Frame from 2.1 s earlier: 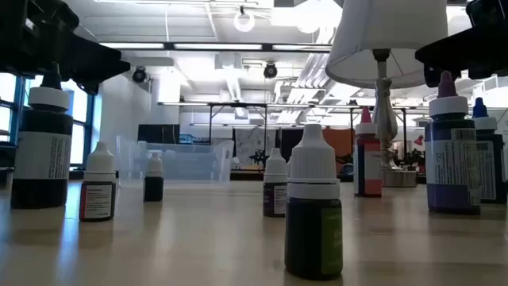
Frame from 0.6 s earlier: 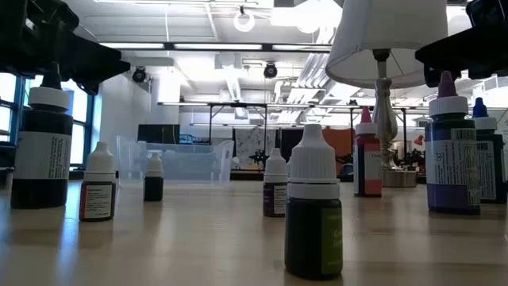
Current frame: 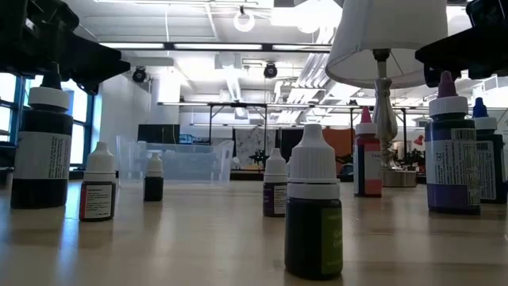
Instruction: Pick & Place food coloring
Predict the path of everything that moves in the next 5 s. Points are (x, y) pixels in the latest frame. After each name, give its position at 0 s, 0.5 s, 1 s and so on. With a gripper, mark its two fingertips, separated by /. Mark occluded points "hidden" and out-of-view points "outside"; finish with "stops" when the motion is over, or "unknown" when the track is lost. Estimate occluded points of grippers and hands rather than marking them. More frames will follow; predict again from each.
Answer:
robot's right gripper: (420, 52)/(417, 54) (420, 52)/(417, 54) (420, 52)/(417, 54) (420, 52)/(417, 53) (418, 11)/(416, 13) (444, 20)/(439, 24) (449, 75)/(443, 78) (420, 72)/(417, 74) (435, 81)/(425, 87) (461, 93)/(442, 101) (462, 121)/(444, 127)

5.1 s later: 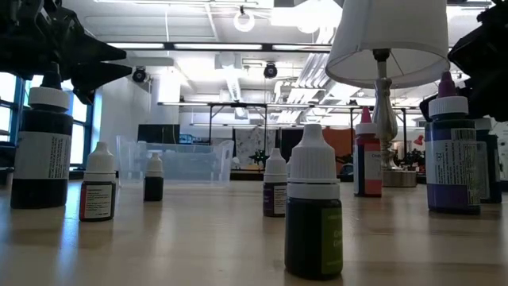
blue-tipped food coloring bottle: (478, 155) (453, 131) (427, 106) (392, 85) (318, 75) (244, 66) (221, 111) (215, 157) stops
robot's right gripper: (456, 126)/(439, 131) (441, 124)/(437, 125) (428, 103)/(425, 104) (387, 45)/(386, 46) (337, 11)/(337, 12) (228, 31)/(229, 32) (191, 99)/(194, 99) (201, 129)/(204, 129) (202, 129)/(205, 129) (172, 91)/(178, 90) (254, 31)/(255, 29)

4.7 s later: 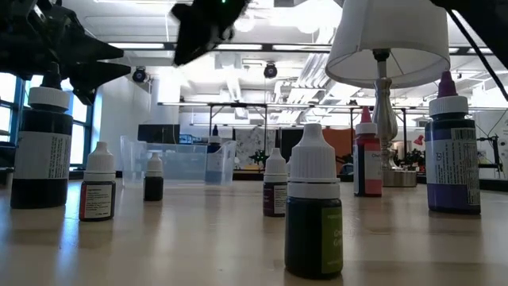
pink food coloring bottle: (367, 155) (368, 155) (369, 155) (369, 155) (366, 155) (365, 155) (365, 155) (365, 155) (365, 155) (296, 70) (235, 76)
robot's right gripper: (178, 62)/(182, 60) (290, 42)/(292, 41) (334, 84)/(334, 86) (356, 101)/(355, 104) (353, 76)/(350, 81) (350, 105)/(350, 108) (348, 102)/(346, 105) (357, 120)/(354, 123) (356, 122)/(355, 123) (321, 4)/(321, 7) (213, 60)/(216, 61)

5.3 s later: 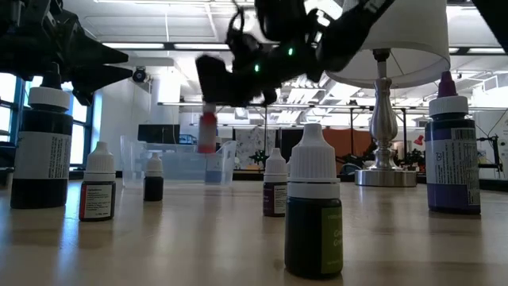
pink food coloring bottle: (208, 125) (222, 151) (225, 156) stops
purple food coloring bottle: (452, 149) (452, 149) (452, 149) (452, 149) (452, 149) (452, 149) (452, 149) (452, 149) (448, 149) (287, 2) (264, 60)
clear plastic bin: (178, 162) (184, 162) (187, 162) stops
robot's right gripper: (203, 99)/(206, 100) (217, 124)/(220, 125) (216, 127)/(223, 127) outside/(223, 0) outside/(314, 4) outside/(362, 4) (432, 31)/(411, 40) (442, 72)/(420, 80) (424, 88)/(416, 91) outside (198, 69)/(200, 69)

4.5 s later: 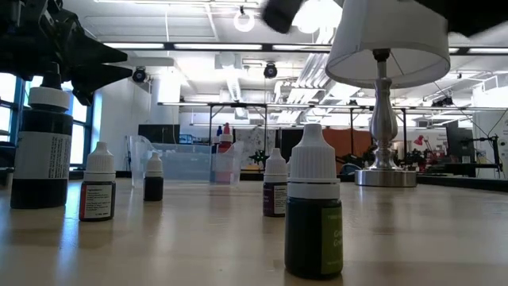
purple food coloring bottle: (287, 2) (264, 60) (241, 119) (230, 154) (234, 155) stops
robot's left gripper: (131, 74)/(126, 61) (131, 75)/(127, 62) (131, 74)/(126, 61) (131, 74)/(126, 61) (131, 74)/(126, 61) (132, 75)/(129, 63) (108, 8)/outside (117, 58)/(86, 42) (93, 54)/(51, 33) (91, 82)/(45, 64) (61, 73)/(48, 69)
robot's right gripper: outside (198, 69)/(200, 69) (209, 119)/(212, 119) (214, 130)/(218, 129) (210, 91)/(219, 89) outside/(192, 5) outside (316, 13)/(317, 21) (356, 7)/(355, 19) outside outside

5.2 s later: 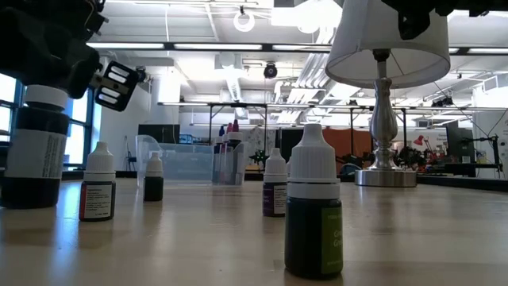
large black food coloring bottle: (37, 142) (44, 144) (141, 106) (199, 82) (200, 129) (203, 157) stops
small dark bottle with white cap: (154, 178) (154, 178) (165, 177) (207, 190) stops
robot's left gripper: (72, 79)/(59, 74) (80, 91)/(53, 82) (152, 59)/(148, 57) (209, 42)/(210, 41) (204, 108)/(205, 108) (212, 131)/(214, 130) (211, 132)/(214, 132) (213, 129)/(216, 129) (213, 83)/(217, 81) (184, 85)/(180, 76) (210, 143)/(210, 139)

